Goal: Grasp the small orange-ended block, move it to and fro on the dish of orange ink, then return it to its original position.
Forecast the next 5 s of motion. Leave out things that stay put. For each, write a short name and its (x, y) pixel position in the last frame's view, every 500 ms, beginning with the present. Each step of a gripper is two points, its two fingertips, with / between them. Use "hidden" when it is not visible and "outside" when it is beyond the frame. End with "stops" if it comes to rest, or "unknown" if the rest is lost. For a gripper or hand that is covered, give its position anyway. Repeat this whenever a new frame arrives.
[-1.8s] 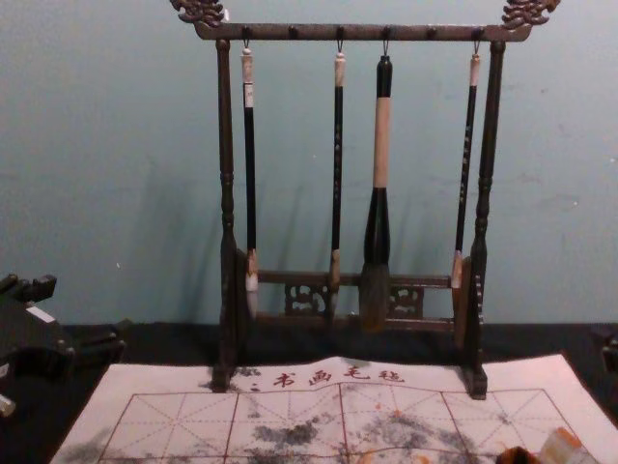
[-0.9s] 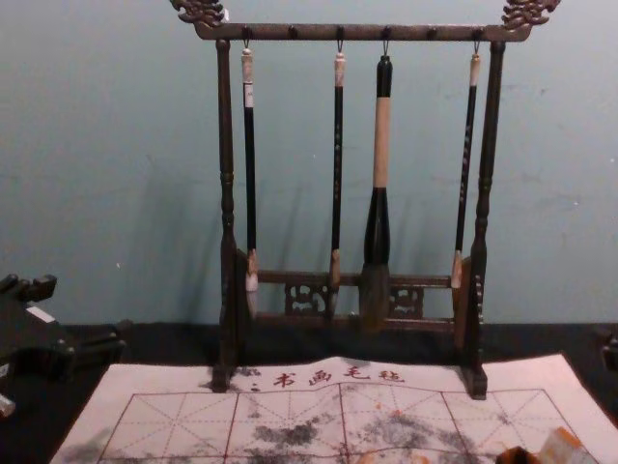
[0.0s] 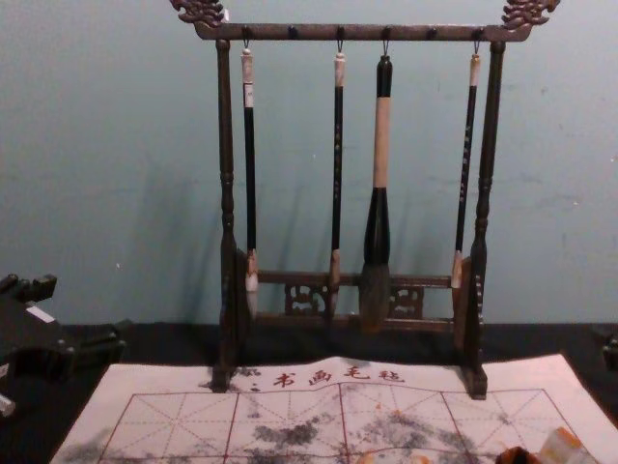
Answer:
right gripper: (596, 335)/(607, 358) (590, 355)/(608, 380) (584, 375)/(609, 402) (580, 394)/(611, 422) (585, 409)/(613, 437) (589, 424)/(615, 451) (592, 436)/(616, 462) (585, 438)/(609, 462) (579, 440)/(595, 461) (576, 442)/(562, 454) (576, 440)/(562, 453)

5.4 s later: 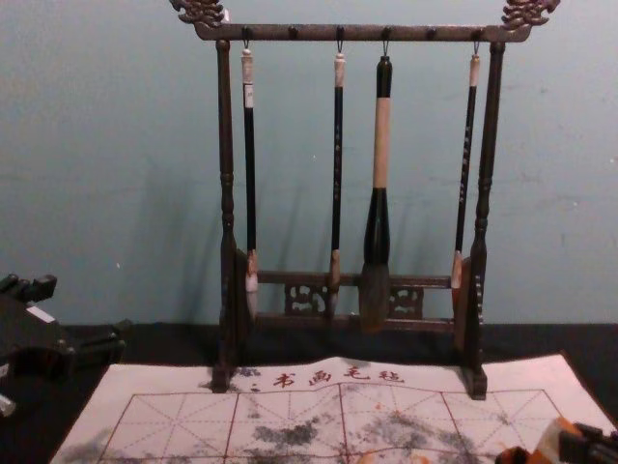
small orange-ended block: (550, 447) (548, 419) (551, 324) (502, 356) (453, 388) (428, 407) (419, 417) (410, 426) (397, 446) (391, 462) hidden
right gripper: (576, 432)/(562, 447) (586, 389)/(572, 405) (589, 295)/(574, 311) (537, 323)/(523, 342) (484, 351)/(472, 373) (457, 368)/(446, 392) (446, 378)/(436, 404) (436, 388)/(426, 415) (418, 423)/(410, 441) (406, 461)/(405, 462) (400, 462)/(405, 462)

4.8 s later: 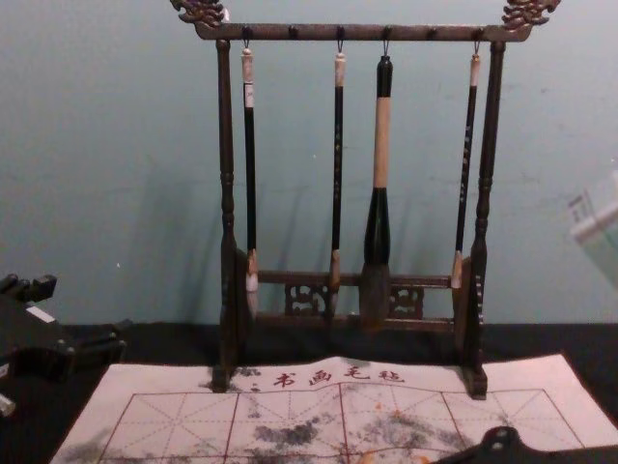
right gripper: (406, 462)/(410, 462) (392, 462)/(398, 462) (392, 459)/(394, 462) (402, 454)/(400, 462) (400, 457)/(401, 462) (397, 461)/(401, 462) (399, 462)/(404, 462) (406, 462)/(411, 462) (412, 462)/(418, 462) (415, 461)/(419, 462) (416, 458)/(416, 462)

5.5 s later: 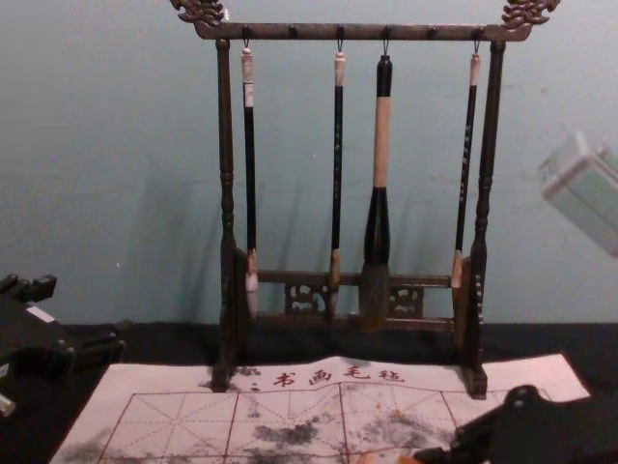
small orange-ended block: (406, 461) hidden hidden (391, 460) hidden (390, 456) (421, 439) (490, 411) (542, 421) (550, 433) (542, 440)
right gripper: (416, 455)/(413, 462) (405, 459)/(407, 462) (394, 462)/(400, 462) (400, 454)/(400, 462) (419, 461)/(423, 462) (408, 450)/(407, 462) (440, 409)/(431, 431) (512, 371)/(502, 395) (564, 381)/(554, 404) (570, 395)/(560, 418) (560, 411)/(550, 433)

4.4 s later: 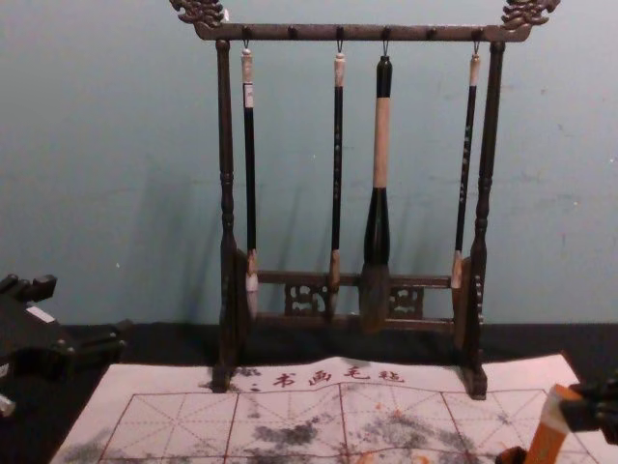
small orange-ended block: (551, 432) (544, 439) (536, 446) (532, 450) (534, 452) (537, 452) stops
right gripper: (573, 392)/(562, 415) (562, 407)/(552, 430) (551, 423)/(542, 445) (545, 435)/(537, 455) (547, 438)/(538, 458) (547, 440)/(544, 460) (547, 437)/(557, 462) (547, 419)/(562, 462) (547, 399)/(564, 461) (562, 343)/(587, 389) outside

